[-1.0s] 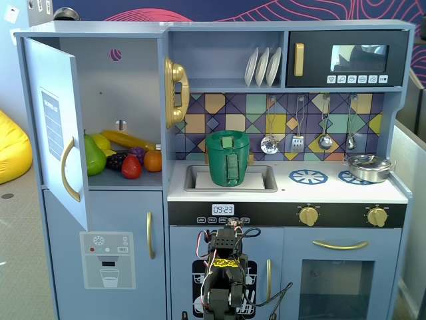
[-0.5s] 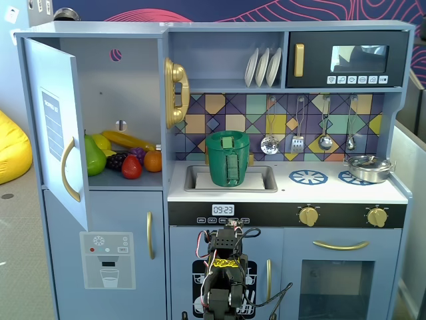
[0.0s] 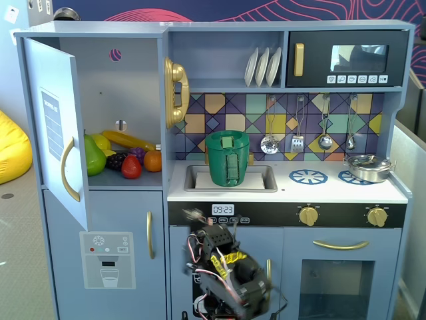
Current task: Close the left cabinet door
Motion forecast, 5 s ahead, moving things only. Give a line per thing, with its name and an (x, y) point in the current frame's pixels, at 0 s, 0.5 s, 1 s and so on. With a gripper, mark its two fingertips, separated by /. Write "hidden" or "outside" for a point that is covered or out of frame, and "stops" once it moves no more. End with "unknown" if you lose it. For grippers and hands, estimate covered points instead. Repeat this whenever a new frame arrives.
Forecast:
blue cabinet door with shopping list: (57, 127) (57, 127) (57, 127) (61, 125) (78, 119) (92, 114) (96, 111) stops
black robot gripper: (194, 257)/(193, 265) (90, 261)/(89, 268) (54, 248)/(53, 257) (36, 228)/(33, 237) (72, 199)/(67, 207) (105, 175)/(99, 181) (127, 169)/(119, 174) (168, 198)/(165, 203) (195, 221)/(193, 226) (217, 239)/(215, 246) (230, 250)/(229, 257)

